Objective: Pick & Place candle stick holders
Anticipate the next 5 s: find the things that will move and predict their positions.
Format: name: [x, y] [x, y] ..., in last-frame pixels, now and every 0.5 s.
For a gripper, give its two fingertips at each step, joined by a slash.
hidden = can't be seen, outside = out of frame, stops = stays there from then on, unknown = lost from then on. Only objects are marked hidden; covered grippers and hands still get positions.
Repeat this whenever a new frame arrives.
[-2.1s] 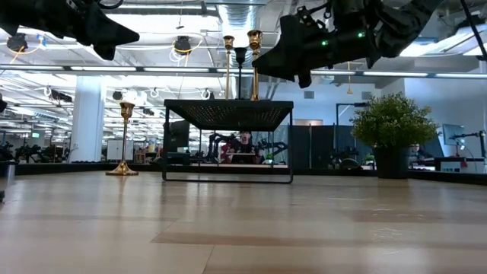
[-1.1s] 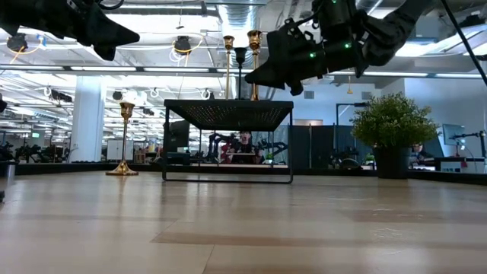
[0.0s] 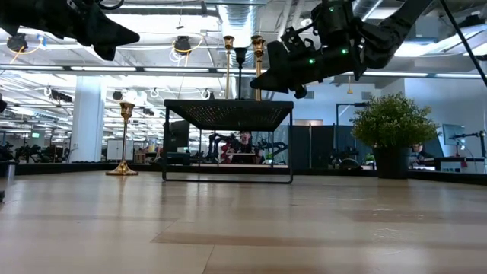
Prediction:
robot's left gripper: [140, 42]/[140, 42] [140, 42]/[140, 42] [140, 42]/[140, 42] [140, 43]/[139, 43] [139, 63]/[139, 63] [130, 65]/[130, 65] [128, 60]/[128, 60] [120, 80]/[120, 80] [117, 106]/[117, 106] [117, 117]/[117, 117] [113, 126]/[116, 126]
robot's right gripper: [253, 87]/[253, 87] [253, 87]/[254, 88] [255, 88]/[258, 90] [289, 54]/[290, 59] [333, 40]/[333, 40] [343, 47]/[343, 47] [338, 52]/[338, 52] [346, 48]/[346, 48] stops

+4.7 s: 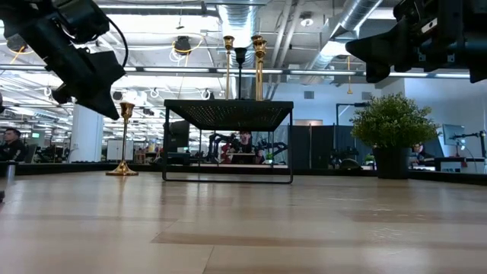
gold candlestick holder: [124, 141] [124, 141] [124, 141] [124, 141] [124, 141] [124, 141] [130, 119] [137, 97] [172, 75] [201, 59] [206, 63]
robot's left gripper: [117, 120]/[117, 120] [112, 125]/[117, 126] [113, 126]/[122, 127] [118, 139]/[130, 141] [122, 135]/[130, 136] [127, 135]/[128, 135] [130, 133]/[131, 133] [139, 94]/[140, 94] [166, 52]/[167, 52] [203, 56]/[204, 56] [218, 57]/[218, 57]

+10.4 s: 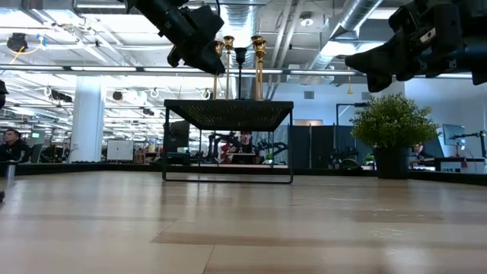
robot's left gripper: [219, 73]/[223, 71] [215, 69]/[223, 66] [189, 47]/[192, 37] [159, 40]/[152, 25] [111, 51]/[101, 40] [114, 48]/[106, 37] [139, 22]/[128, 12] outside [73, 31]/[56, 23] outside outside

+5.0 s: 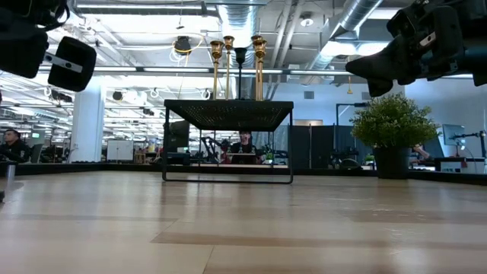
black candlestick holder: [1, 195] [1, 195] [1, 195] [1, 195] [1, 195] [1, 195] [1, 195] [1, 195] hidden [78, 78] [190, 40]
robot's left gripper: outside outside outside outside outside outside outside outside [9, 65]/[3, 63] [115, 32]/[113, 30] [204, 6]/[204, 5]

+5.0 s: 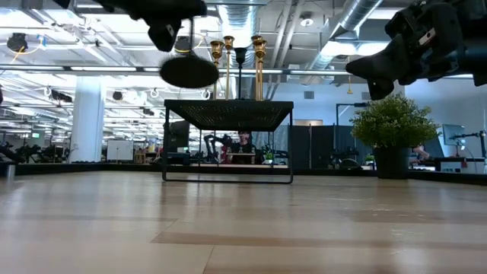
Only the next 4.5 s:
black candlestick holder: [190, 40] [216, 49] [233, 57] [236, 62] stops
robot's left gripper: [204, 6]/[204, 5] [227, 22]/[227, 21] [244, 49]/[244, 49] [241, 58]/[241, 57] [244, 64]/[244, 64] [243, 65]/[245, 63] [242, 65]/[246, 62] [240, 66]/[248, 60] [228, 47]/[234, 37] [200, 27]/[199, 19]

